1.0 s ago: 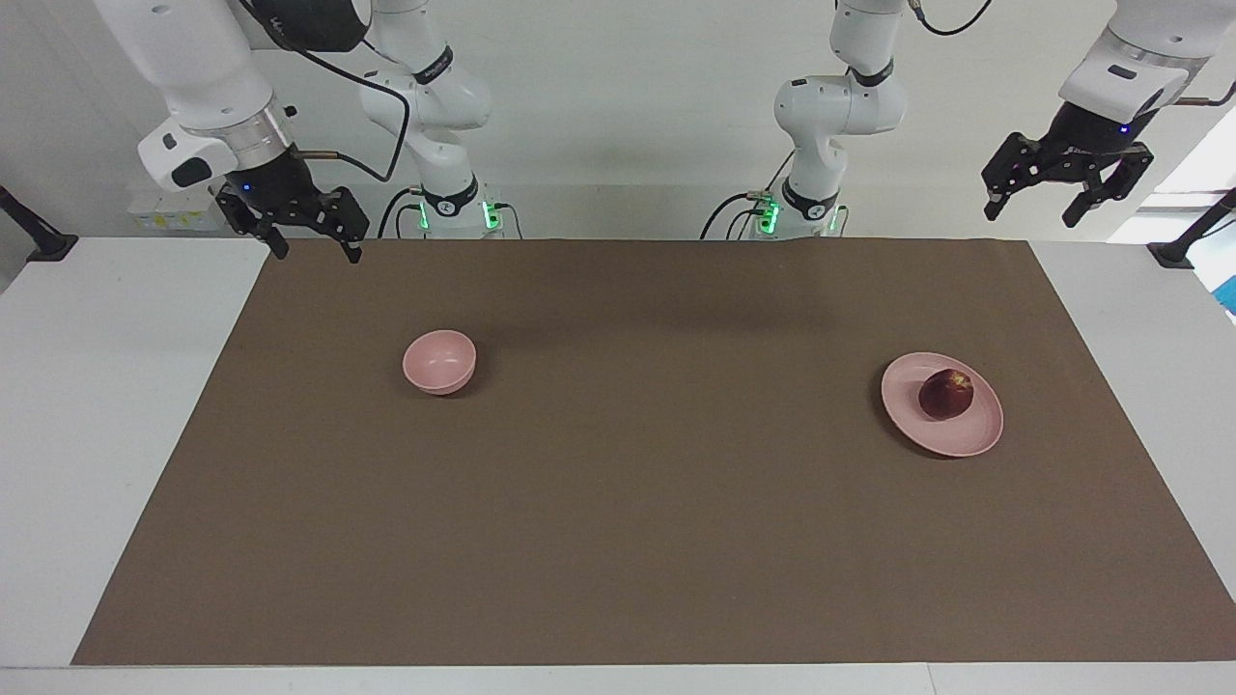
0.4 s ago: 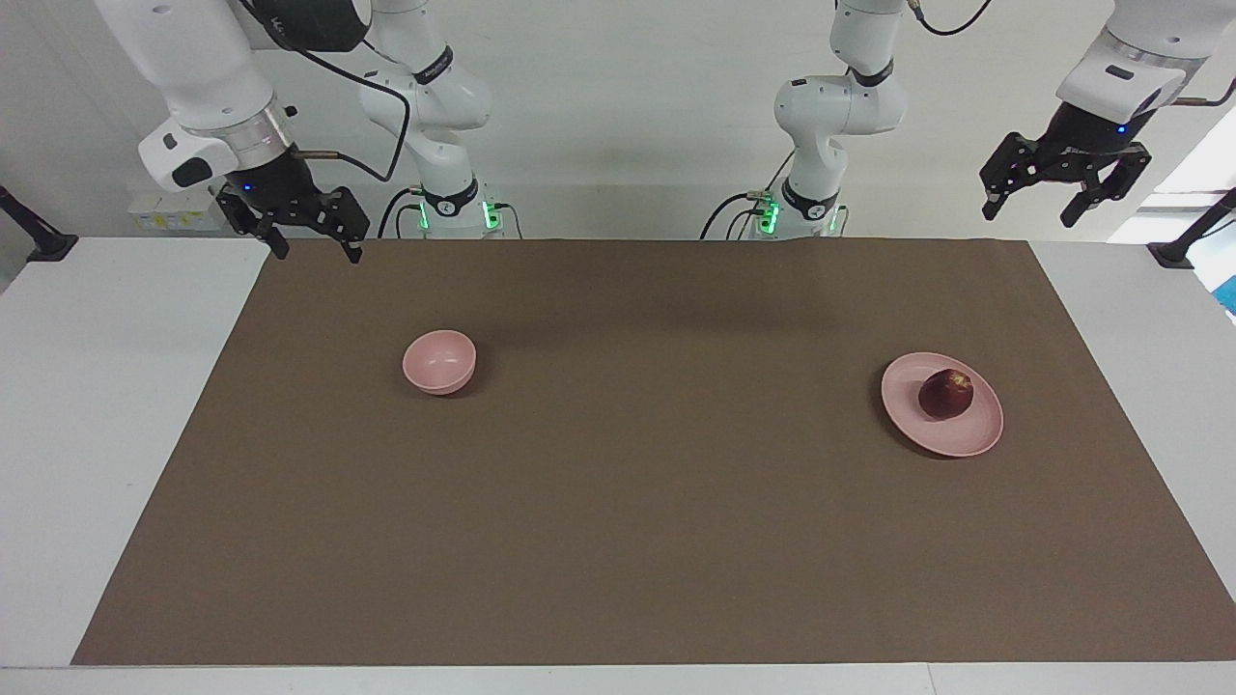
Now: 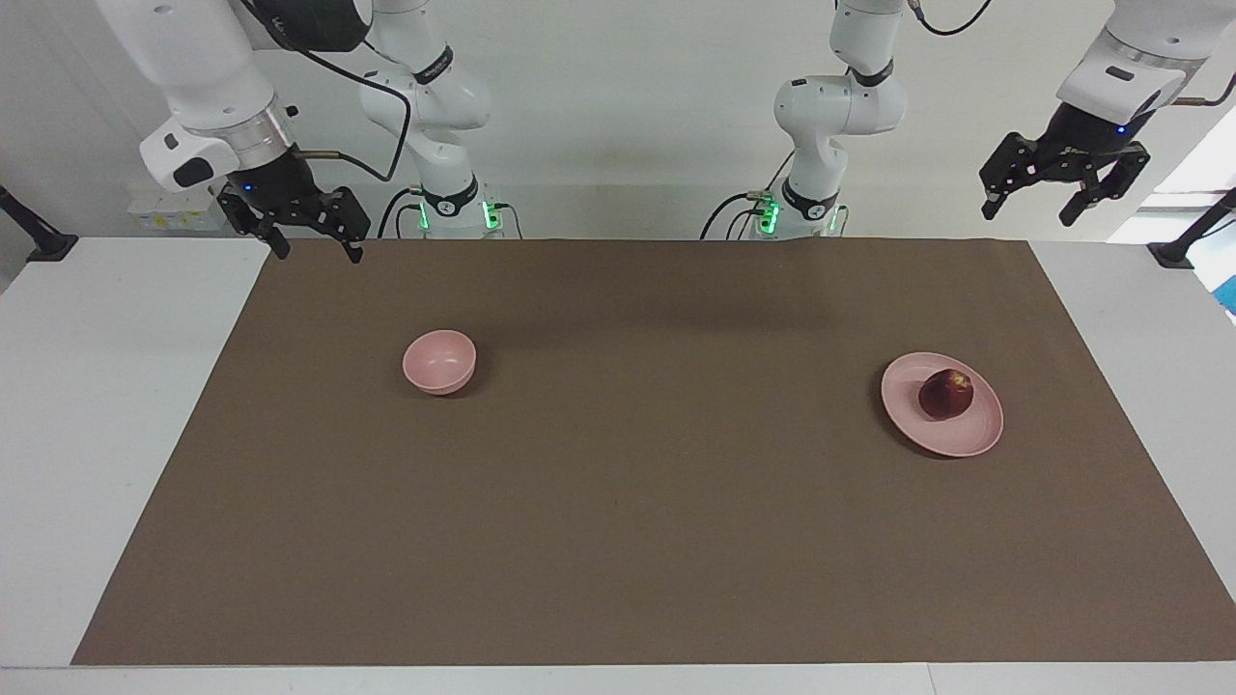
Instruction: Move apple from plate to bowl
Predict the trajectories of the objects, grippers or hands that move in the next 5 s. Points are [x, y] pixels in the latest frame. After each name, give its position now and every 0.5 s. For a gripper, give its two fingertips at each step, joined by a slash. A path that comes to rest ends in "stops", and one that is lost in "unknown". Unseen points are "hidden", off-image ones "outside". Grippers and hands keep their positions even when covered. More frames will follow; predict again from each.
dark red apple: [946, 394] [946, 394] [946, 394] [946, 394] [946, 394] [944, 394] [942, 391] [911, 377] [785, 371] [697, 359] [665, 351]
robot's left gripper: [991, 214]/[1064, 219] [988, 222]/[1059, 227] [974, 276]/[1039, 280] [950, 329]/[1009, 331] [928, 369]/[982, 370] [924, 388]/[969, 389] [931, 391]/[967, 391] [902, 366]/[937, 371] [765, 356]/[796, 366] [683, 347]/[710, 360] [652, 333]/[679, 348]
robot's right gripper: [287, 254]/[356, 258] [287, 254]/[356, 258] [287, 254]/[356, 258] [287, 254]/[356, 258] [287, 254]/[356, 258] [287, 254]/[356, 258] [288, 254]/[356, 258] [343, 273]/[407, 273] [462, 304]/[509, 316] [566, 331]/[591, 365] [611, 331]/[634, 367]

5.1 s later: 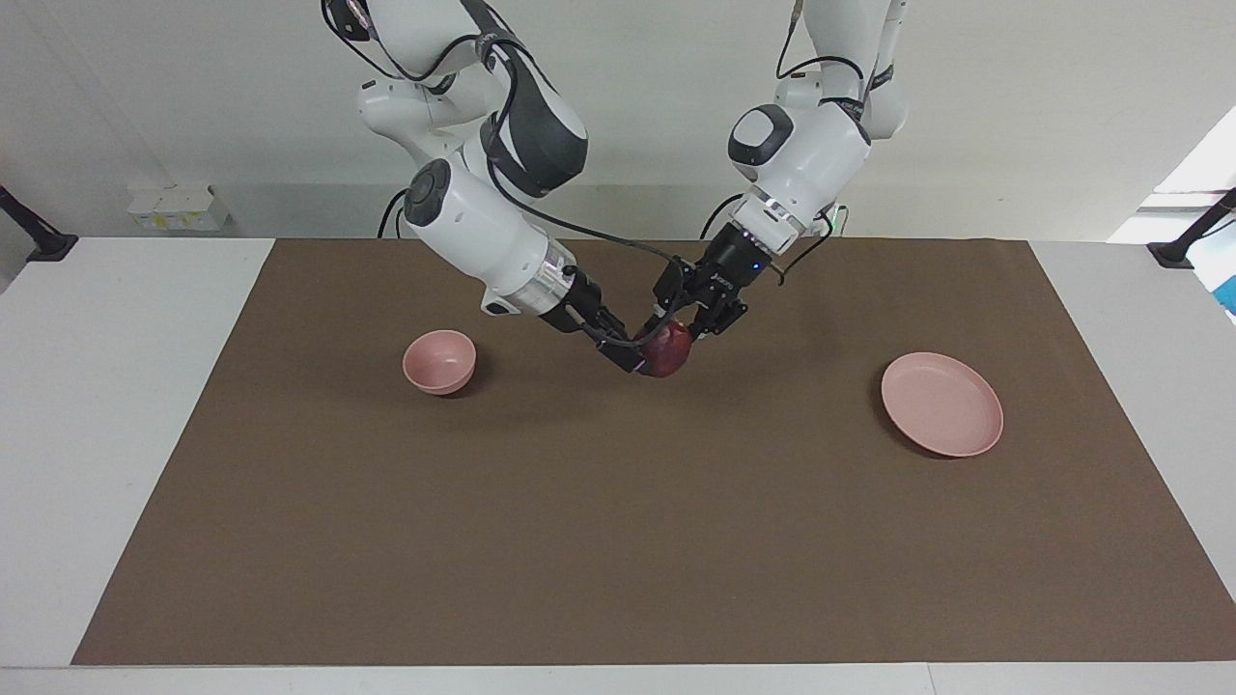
dark red apple: [662, 349] [664, 348] [666, 347] [662, 353] [656, 361] [577, 380] [486, 371] [439, 348] [442, 355] [444, 363] [444, 365]
robot's left gripper: [651, 333]/[678, 348] [651, 333]/[679, 348] [654, 335]/[681, 349] [654, 334]/[681, 349] [681, 340]/[723, 360] [784, 365]/[837, 375] [851, 328]/[916, 336] [892, 306]/[960, 310] [921, 267]/[990, 270] [925, 249]/[994, 252] [937, 241]/[1008, 251]
robot's right gripper: [619, 332]/[646, 368] [637, 348]/[667, 382] [643, 353]/[669, 378] [644, 354]/[669, 377] [631, 361]/[655, 385] [541, 389]/[568, 410] [445, 391]/[480, 404] [406, 346]/[440, 355] [418, 368]/[452, 376] [384, 365]/[436, 373] [313, 363]/[374, 363]

